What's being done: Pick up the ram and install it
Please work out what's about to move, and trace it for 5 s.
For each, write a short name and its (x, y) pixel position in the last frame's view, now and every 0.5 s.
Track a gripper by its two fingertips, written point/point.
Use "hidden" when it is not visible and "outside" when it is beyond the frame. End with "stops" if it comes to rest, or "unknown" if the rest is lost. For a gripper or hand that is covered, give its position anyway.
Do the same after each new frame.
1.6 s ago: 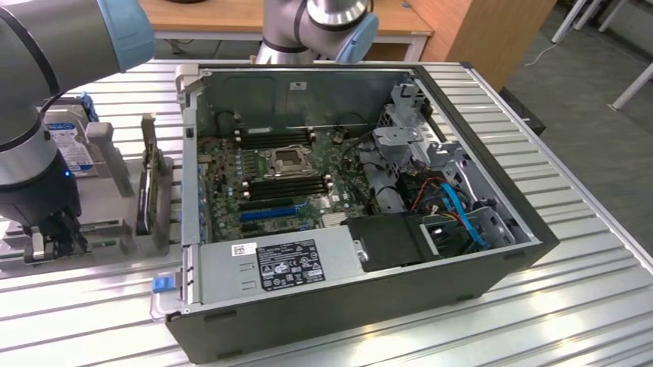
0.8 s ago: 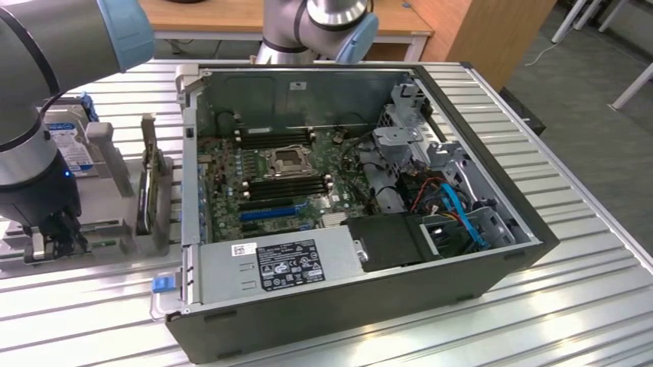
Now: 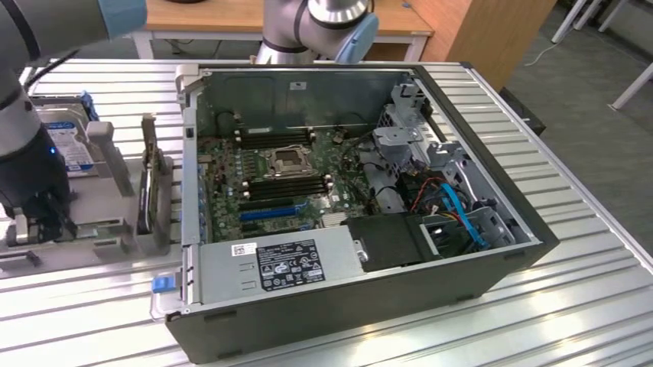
green RAM stick: (52, 233) (43, 224) (35, 214) (26, 205) (17, 195) (8, 181) (2, 167) (1, 162) (10, 160) (30, 159) (54, 158)
gripper: (66, 234)/(66, 236) (59, 224)/(58, 226) (51, 214)/(50, 215) (42, 202)/(42, 204) (33, 190)/(33, 191) (23, 176)/(22, 178) (12, 161)/(11, 163) (8, 156)/(7, 157) (27, 154)/(27, 156) (54, 153)/(53, 154) (79, 151)/(79, 153)

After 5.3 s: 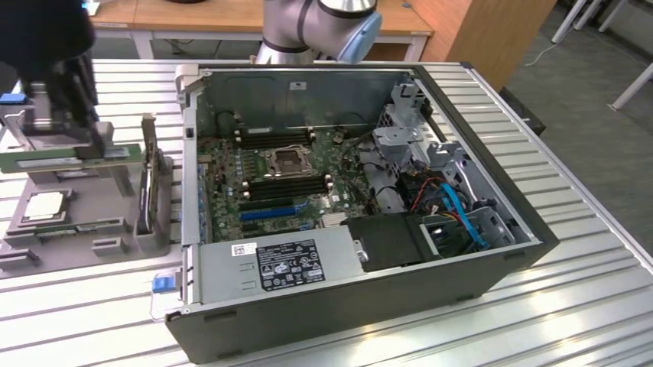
green RAM stick: (69, 157) (92, 156) (116, 155) (139, 153) (161, 152) (183, 151) (205, 150) (226, 149) (245, 147) (264, 146) (281, 146)
gripper: (94, 150)/(94, 152) (118, 149)/(118, 150) (142, 148)/(142, 149) (164, 146)/(164, 148) (186, 145)/(186, 147) (207, 144)/(207, 146) (227, 143)/(227, 145) (247, 143)/(247, 144) (266, 142)/(266, 143) (284, 141)/(285, 142) (302, 140)/(302, 141)

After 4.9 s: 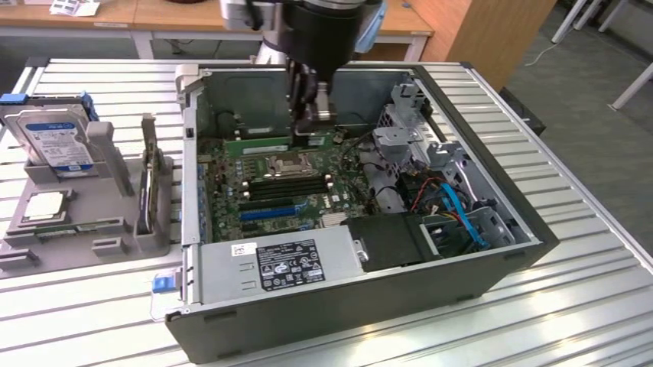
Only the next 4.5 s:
green RAM stick: (278, 146) (296, 145) (314, 143) (323, 143) (323, 143) (323, 143) (322, 141) (320, 136) (317, 130) (315, 126)
gripper: (298, 140)/(299, 141) (316, 139)/(316, 141) (333, 139)/(333, 140) (340, 138)/(341, 139) (340, 138)/(341, 139) (340, 138)/(341, 139) (340, 138)/(341, 139) (340, 137)/(340, 139) (336, 130)/(337, 131) (332, 121)/(332, 122)

